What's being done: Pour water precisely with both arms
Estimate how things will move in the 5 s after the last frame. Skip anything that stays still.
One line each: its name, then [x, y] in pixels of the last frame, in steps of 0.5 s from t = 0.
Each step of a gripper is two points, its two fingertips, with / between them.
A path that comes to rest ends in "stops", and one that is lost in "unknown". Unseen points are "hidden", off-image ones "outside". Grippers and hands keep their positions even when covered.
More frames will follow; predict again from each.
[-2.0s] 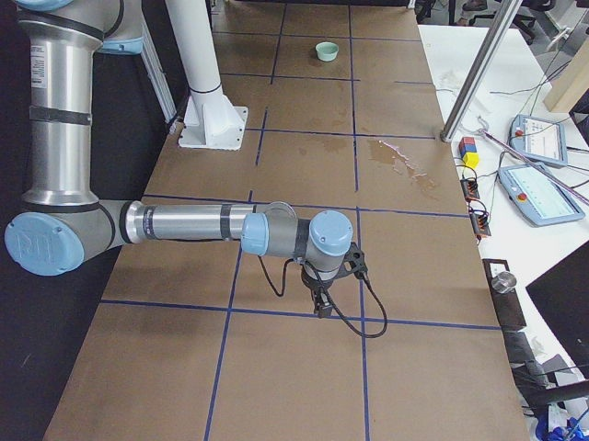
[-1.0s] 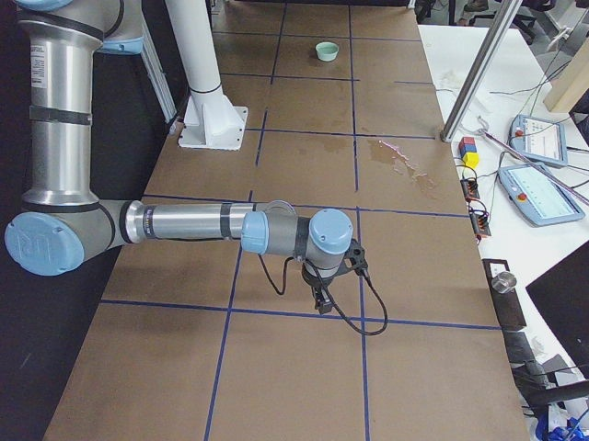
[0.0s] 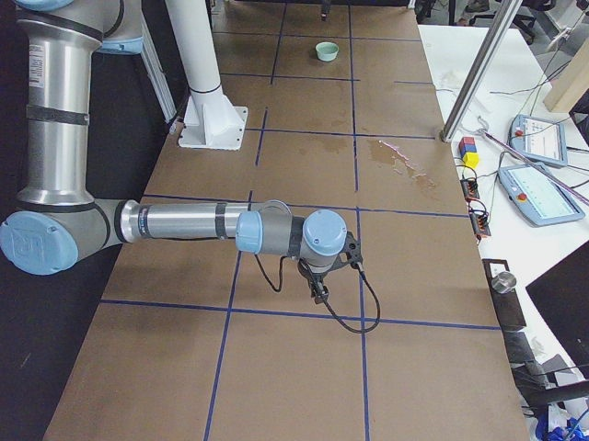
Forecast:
mint green bowl: [327, 51] [327, 51] [327, 52] [327, 53] [327, 58] [329, 73] [331, 89] [329, 106] [328, 115] [326, 123] [326, 127]
robot's left gripper: [327, 25]/[324, 32] [327, 41]/[327, 47] [326, 47]/[326, 54] [325, 52]/[325, 53] [331, 54]/[331, 54] [338, 66]/[338, 66] [332, 89]/[332, 90] [329, 106]/[329, 107] [328, 119]/[328, 119] [326, 123]/[326, 124] [326, 121]/[326, 126]
robot's right gripper: [304, 263]/[315, 294] [304, 262]/[315, 292] [304, 261]/[316, 292] [304, 261]/[316, 291] [305, 259]/[316, 290] [305, 258]/[316, 289] [305, 257]/[317, 287] [305, 255]/[318, 284] [306, 252]/[319, 282] stops

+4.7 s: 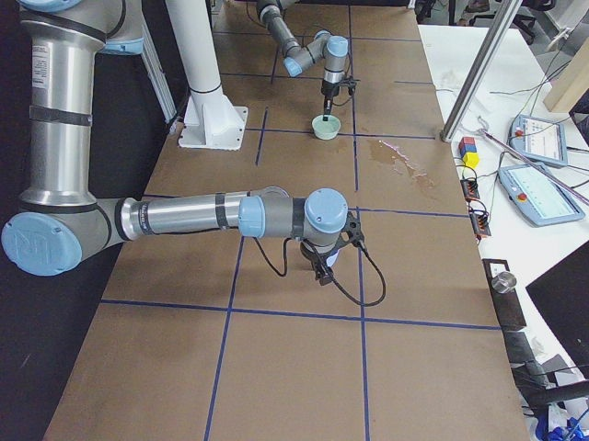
robot's left gripper: [326, 124]/[326, 125] [328, 117]/[327, 125] [332, 106]/[331, 113] [332, 87]/[332, 94] [332, 78]/[332, 83] stops
robot's right gripper: [306, 248]/[319, 277] [304, 248]/[316, 278] [304, 240]/[314, 269] [303, 236]/[315, 263] [302, 223]/[310, 250] [309, 224]/[312, 251] [310, 230]/[312, 257] [310, 233]/[311, 260] [311, 234]/[312, 258] [313, 235]/[313, 258] [315, 240]/[315, 263]

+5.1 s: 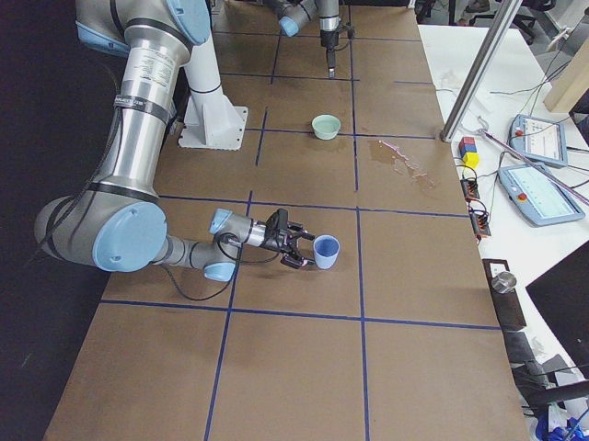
light blue cup: [326, 252] [326, 252] [326, 252] [326, 252] [328, 250] [330, 248] [332, 246] [342, 232] [351, 211] [355, 170] [349, 149]
robot's right gripper: [316, 241]/[316, 263] [318, 240]/[318, 263] [319, 245]/[319, 267] [324, 245]/[323, 268] [329, 244]/[328, 266] [333, 243]/[333, 266] [339, 240]/[339, 260] [349, 229]/[351, 248] [357, 205]/[362, 221] [360, 166]/[367, 181] [347, 135]/[355, 149]

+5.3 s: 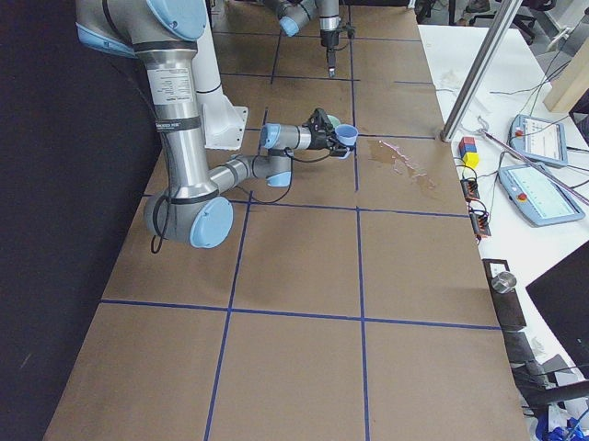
light blue cup: [345, 141] [340, 135] [339, 129] [338, 123] [335, 125] [333, 125] [331, 124] stops
robot's right gripper: [343, 130]/[351, 143] [342, 129]/[351, 139] [343, 124]/[352, 129] [338, 123]/[349, 123] [335, 127]/[346, 123] [333, 130]/[344, 121] [333, 131]/[344, 119] [331, 131]/[342, 117] [331, 131]/[341, 116] [331, 130]/[341, 117] [332, 125]/[341, 118]

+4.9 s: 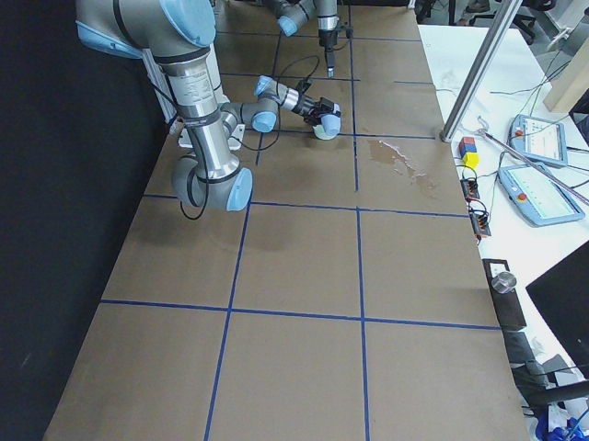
light blue cup: [330, 121] [330, 121] [329, 120] [325, 150] [320, 181] [317, 204] [317, 220] [317, 236] [316, 244] stops
robot's right gripper: [332, 126]/[341, 117] [332, 123]/[340, 122] [333, 119]/[337, 128] [330, 138]/[333, 151] [325, 171]/[328, 188] [324, 213]/[324, 233] [324, 234]/[323, 255] [325, 236]/[325, 256] [324, 235]/[323, 258] [322, 235]/[323, 260] [322, 230]/[323, 255]

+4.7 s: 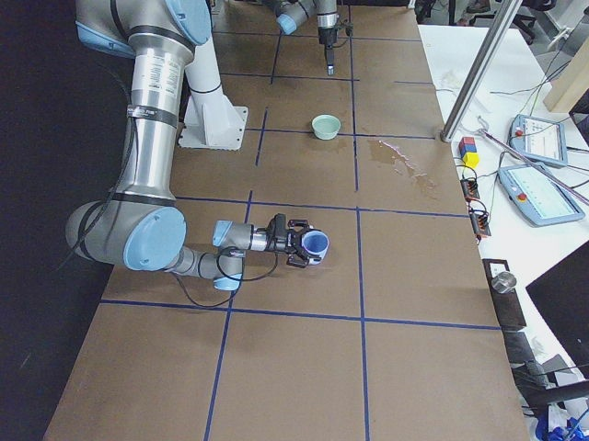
robot's left gripper: [330, 74]/[331, 79] [329, 73]/[330, 78] [327, 76]/[328, 81] [324, 84]/[326, 90] [323, 94]/[325, 101] [326, 105]/[329, 114] [326, 112]/[330, 122] [325, 119]/[327, 125] [322, 123]/[323, 126] stops
robot's right gripper: [322, 233]/[323, 258] [324, 228]/[325, 254] [330, 228]/[332, 255] [342, 233]/[344, 261] [351, 246]/[355, 275] [360, 262]/[366, 295] [353, 282]/[363, 317] [335, 293]/[346, 327] [332, 300]/[346, 334] [326, 281]/[337, 315] [314, 276]/[327, 307]

